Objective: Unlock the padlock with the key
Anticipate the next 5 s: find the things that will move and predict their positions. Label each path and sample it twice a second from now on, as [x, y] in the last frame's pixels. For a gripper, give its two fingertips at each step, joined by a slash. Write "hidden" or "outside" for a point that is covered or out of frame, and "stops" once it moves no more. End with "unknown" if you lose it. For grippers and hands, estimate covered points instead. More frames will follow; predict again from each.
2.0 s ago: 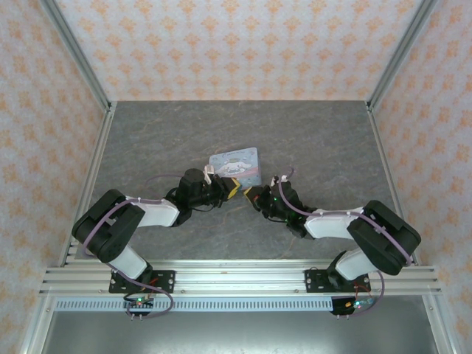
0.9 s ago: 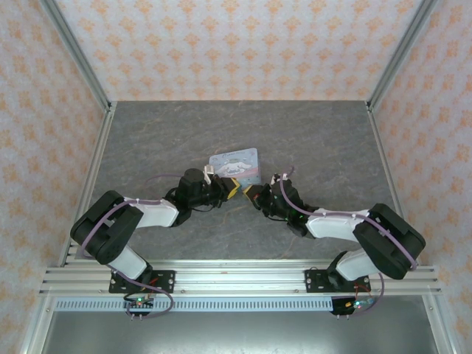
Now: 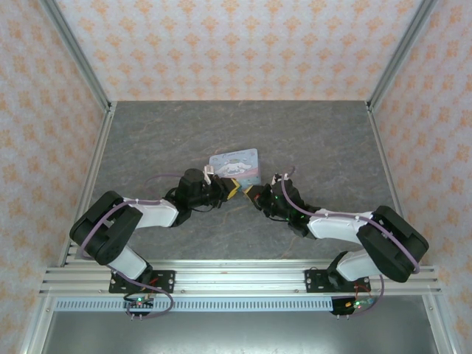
blue cartoon tin box: [235, 171] [235, 171] [232, 169] [231, 167] [231, 167] [229, 166] [226, 163] [230, 167] [229, 169] [232, 171] [233, 173]
robot's right gripper: [247, 191]/[247, 191] [246, 188]/[246, 188] [243, 187]/[243, 187] [244, 182]/[244, 182] [242, 181]/[242, 181] [240, 180]/[240, 180] [239, 180]/[239, 180] [245, 173]/[249, 184] [251, 183]/[265, 195] [252, 196]/[265, 195] [247, 200]/[256, 196]

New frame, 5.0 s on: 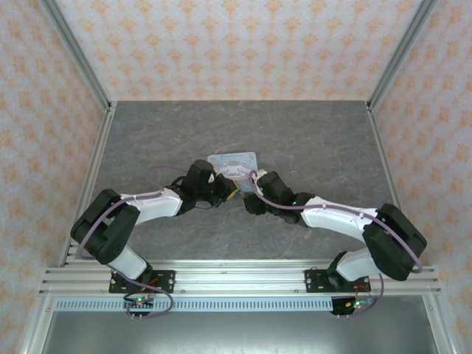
small teal padlock: [237, 190] [237, 189] [236, 189] [235, 188] [236, 189] [233, 194] [232, 200] [236, 194] stops
small metal key: [243, 194] [240, 193] [239, 192] [238, 192] [240, 193] [238, 199] [236, 205] [238, 200] stops
robot's left gripper: [237, 190]/[238, 189] [237, 189]/[238, 188] [236, 189]/[237, 188] [235, 188]/[236, 187] [235, 189]/[236, 188] [232, 196]/[233, 195] [225, 203]/[234, 197] [216, 201]/[232, 191] [210, 201]/[229, 191] [207, 194]/[227, 185] [196, 181]/[216, 170]
robot's right gripper: [247, 200]/[256, 197] [240, 195]/[248, 192] [239, 194]/[244, 192] [240, 193]/[241, 192] [242, 192]/[255, 188] [243, 193]/[255, 195] [236, 191]/[247, 196] [237, 178]/[247, 184] [244, 181]/[255, 187] [254, 179]/[276, 187] [266, 183]/[287, 193]

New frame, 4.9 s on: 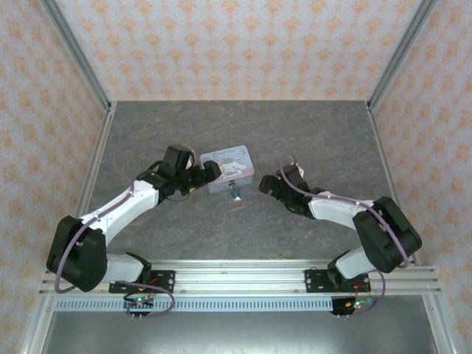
small teal padlock: [235, 192] [235, 192] [234, 192] [233, 191] [233, 191] [235, 191] [238, 191] [240, 190] [243, 187] [246, 182] [254, 182]
small metal key: [237, 199] [237, 199] [237, 199] [236, 198] [235, 198] [236, 198] [238, 198] [239, 198] [241, 195] [245, 190] [254, 189]
robot's right gripper: [265, 183]/[287, 192] [259, 186]/[274, 191] [239, 192]/[248, 193] [235, 193]/[242, 194] [234, 194]/[237, 194] [237, 194]/[237, 194] [241, 195]/[241, 195] [242, 195]/[242, 195] [242, 191]/[242, 191] [246, 187]/[246, 187] [249, 179]/[249, 179]

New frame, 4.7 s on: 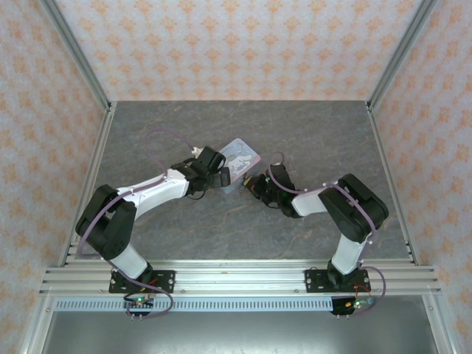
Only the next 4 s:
small teal padlock: [247, 180] [258, 183] [270, 185] [279, 191] [286, 198] [288, 201] stops
small metal key: [247, 188] [258, 190] [269, 192] [275, 197] [279, 204] stops
robot's left gripper: [197, 179]/[223, 177] [197, 179]/[223, 177] [197, 178]/[223, 177] [184, 169]/[211, 165] [170, 170]/[197, 163] [137, 157]/[168, 149] [118, 164]/[148, 157] [129, 173]/[156, 167] [139, 169]/[165, 165]
robot's right gripper: [247, 184]/[247, 184] [253, 178]/[253, 178] [270, 184]/[270, 184] [282, 199]/[282, 199] [287, 196]/[297, 207] [316, 157]/[336, 175] [335, 156]/[361, 169] [327, 162]/[353, 171] [326, 160]/[350, 168]

